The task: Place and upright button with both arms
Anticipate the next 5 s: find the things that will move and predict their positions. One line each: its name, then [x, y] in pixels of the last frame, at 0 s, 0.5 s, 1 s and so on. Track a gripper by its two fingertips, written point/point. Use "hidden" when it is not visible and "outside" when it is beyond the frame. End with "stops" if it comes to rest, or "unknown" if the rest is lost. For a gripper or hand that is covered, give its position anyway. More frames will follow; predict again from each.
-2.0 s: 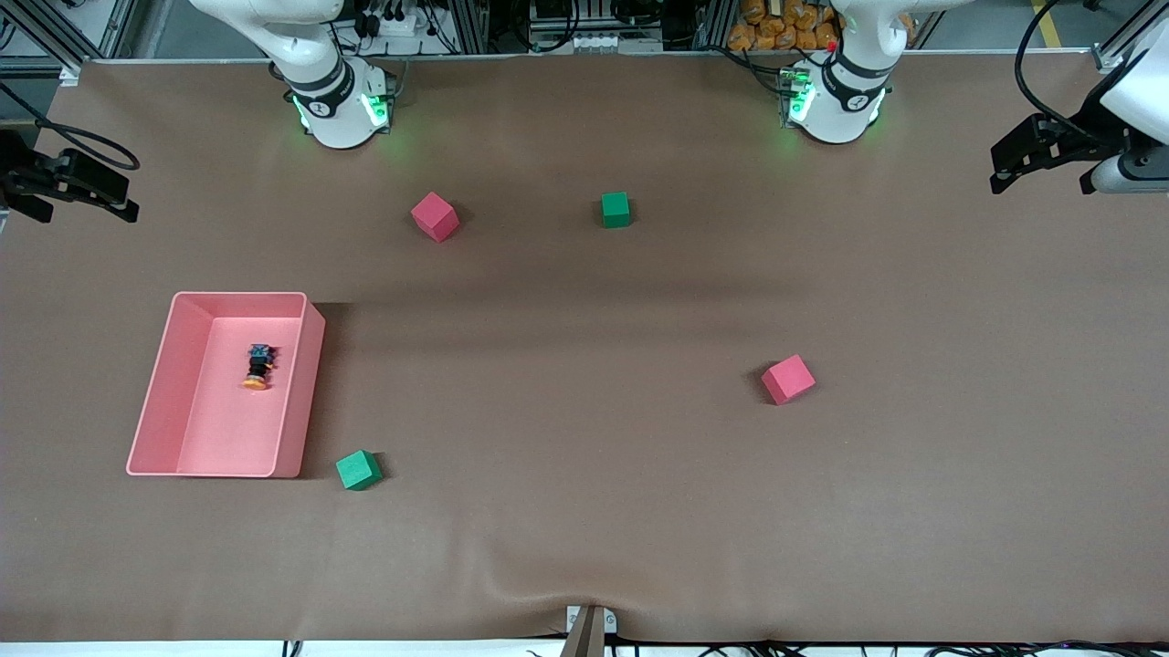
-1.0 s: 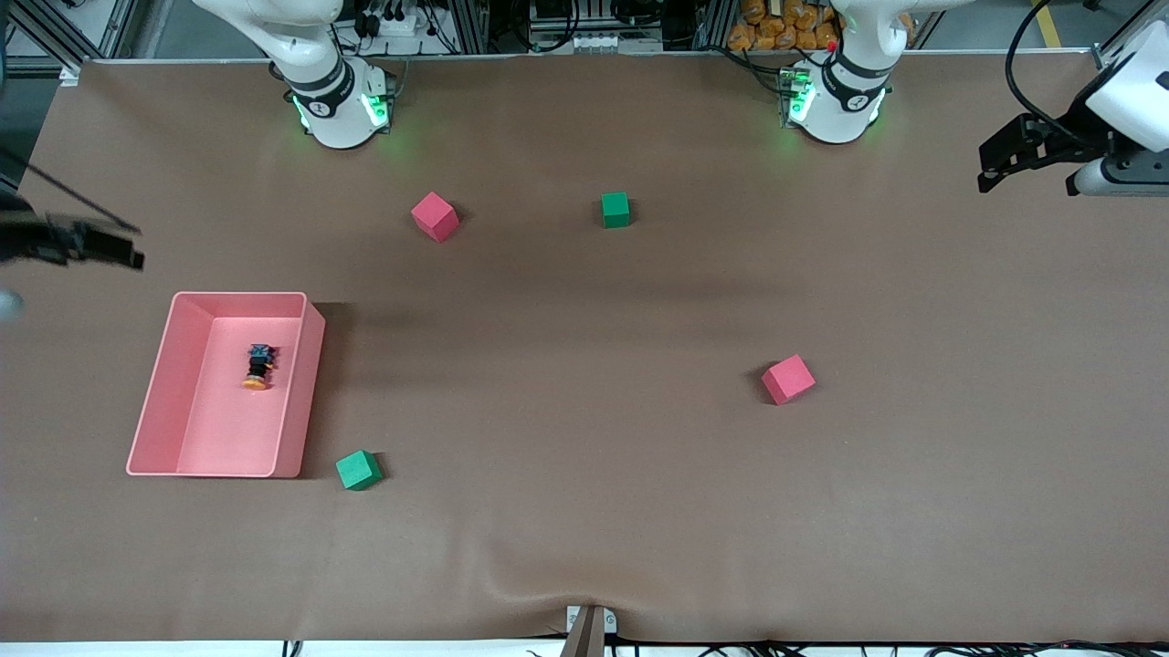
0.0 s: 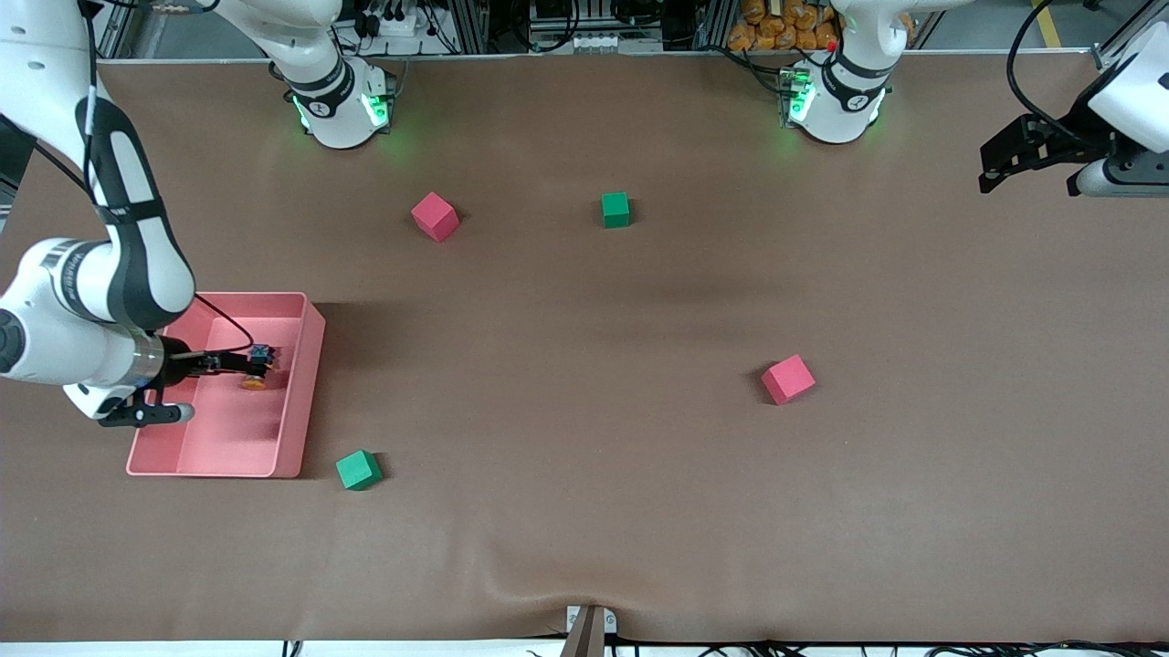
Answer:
orange-capped push button: [259, 365] [259, 365] [259, 365] [254, 367] [224, 356] [365, 355] [561, 352] [625, 340] stops
robot's left gripper: [985, 187]/[1067, 188] [995, 165]/[1078, 165] [1014, 144]/[1099, 142] [1018, 145]/[1103, 143] [1018, 147]/[1102, 144] [1036, 148]/[1121, 143] stops
robot's right gripper: [198, 371]/[246, 368] [217, 382]/[262, 378] [233, 380]/[275, 378] [241, 383]/[259, 381] [206, 376]/[226, 373] [351, 369]/[374, 370] [563, 365]/[586, 362] [607, 354]/[628, 351] [610, 353]/[630, 349] [592, 364]/[635, 356] [504, 378]/[560, 378]

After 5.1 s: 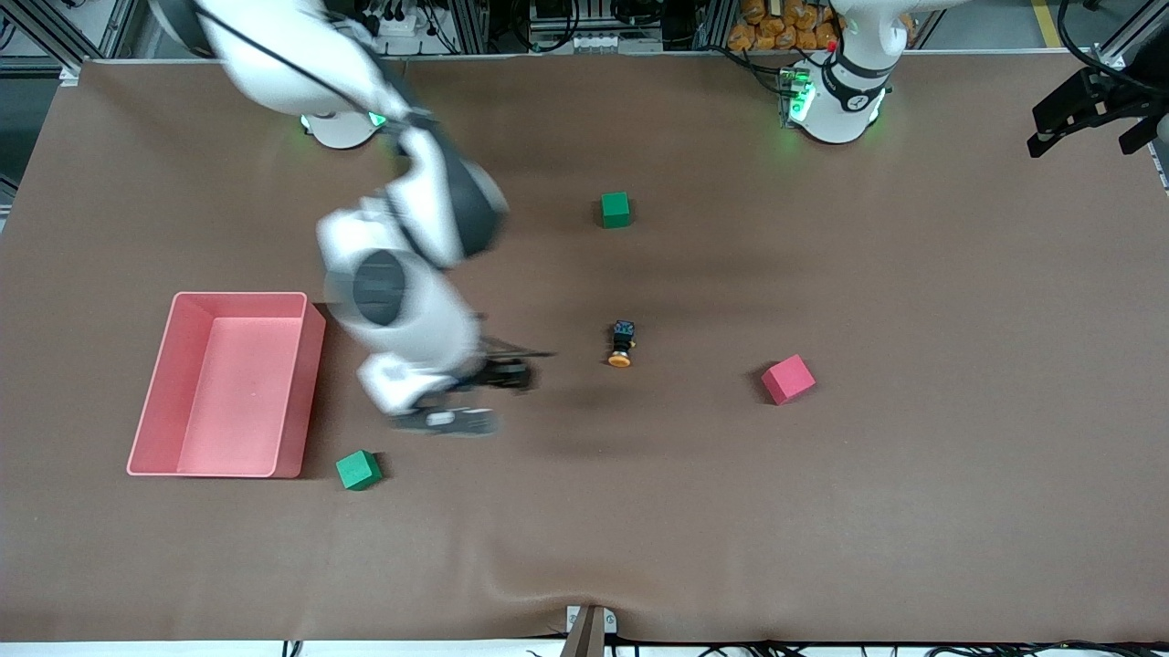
robot's left gripper: [1034, 151]/[1120, 147] [1033, 152]/[1118, 147] [1032, 152]/[1117, 148] [1031, 152]/[1116, 148] [1029, 155]/[1114, 151] [917, 204]/[989, 214] [716, 290]/[769, 313] [617, 325]/[664, 345] [601, 325]/[647, 344] stops
robot's right gripper: [453, 384]/[512, 388] [195, 329]/[260, 339] [82, 252]/[150, 268] [70, 224]/[138, 237] [67, 225]/[138, 232] stops

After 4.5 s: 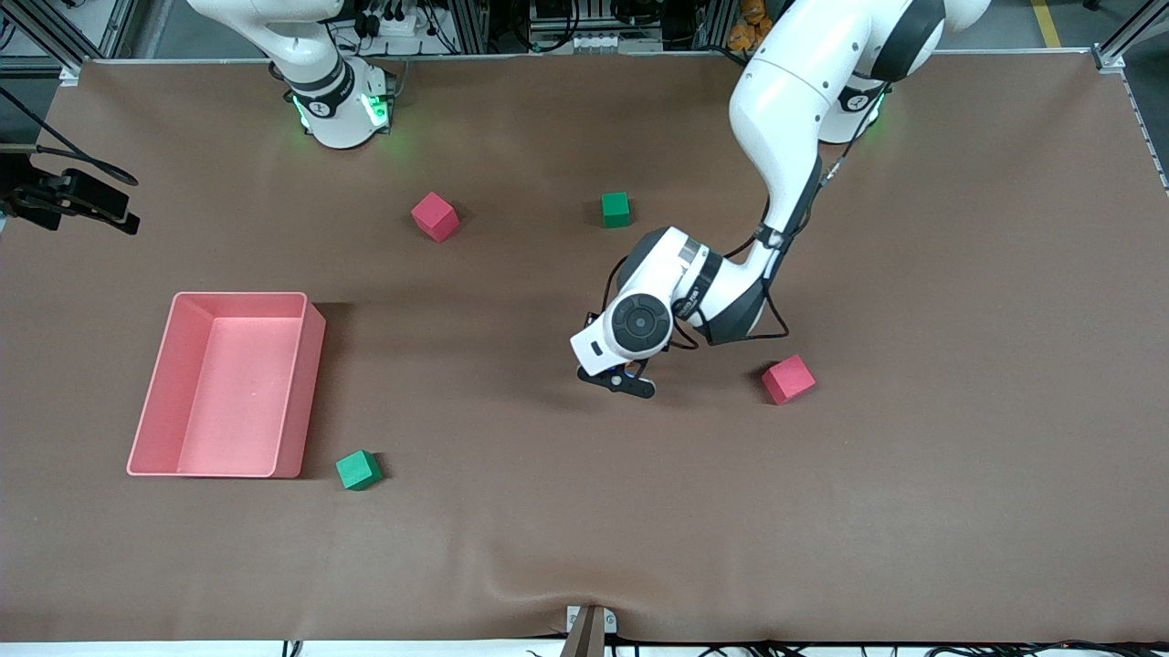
orange-capped push button: hidden hidden hidden hidden hidden hidden [605, 339] [596, 342] [580, 347] [574, 362] [574, 364]
robot's left gripper: [603, 329]/[643, 340] [602, 331]/[641, 341] [604, 333]/[641, 342] [612, 335]/[632, 340] [609, 338]/[630, 342] [590, 335]/[613, 336] [595, 340]/[619, 333] [581, 335]/[602, 323] [569, 355]/[589, 344] [563, 373]/[584, 365] [564, 374]/[587, 367]

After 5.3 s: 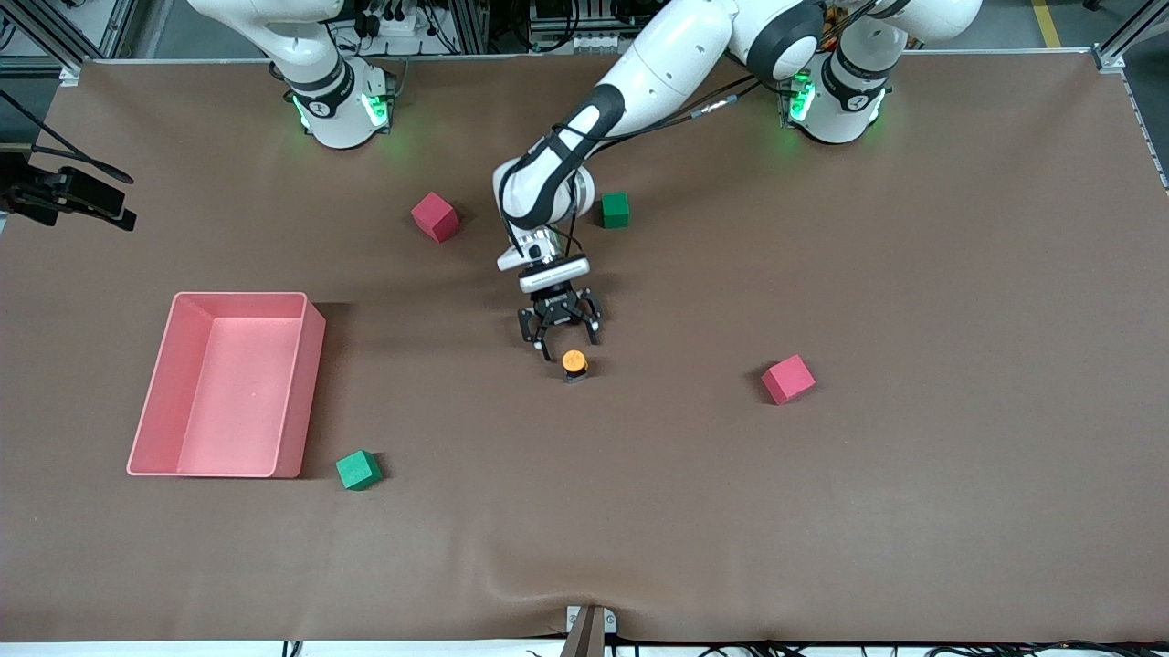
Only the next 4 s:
robot's left gripper: [551, 361]/[592, 346] [528, 305]/[571, 281] [556, 275]/[613, 246] [708, 275]/[770, 240] [915, 234]/[990, 208] [997, 219]/[1080, 199] [1033, 212]/[1118, 199] [1011, 212]/[1090, 200] [1012, 197]/[1093, 185]

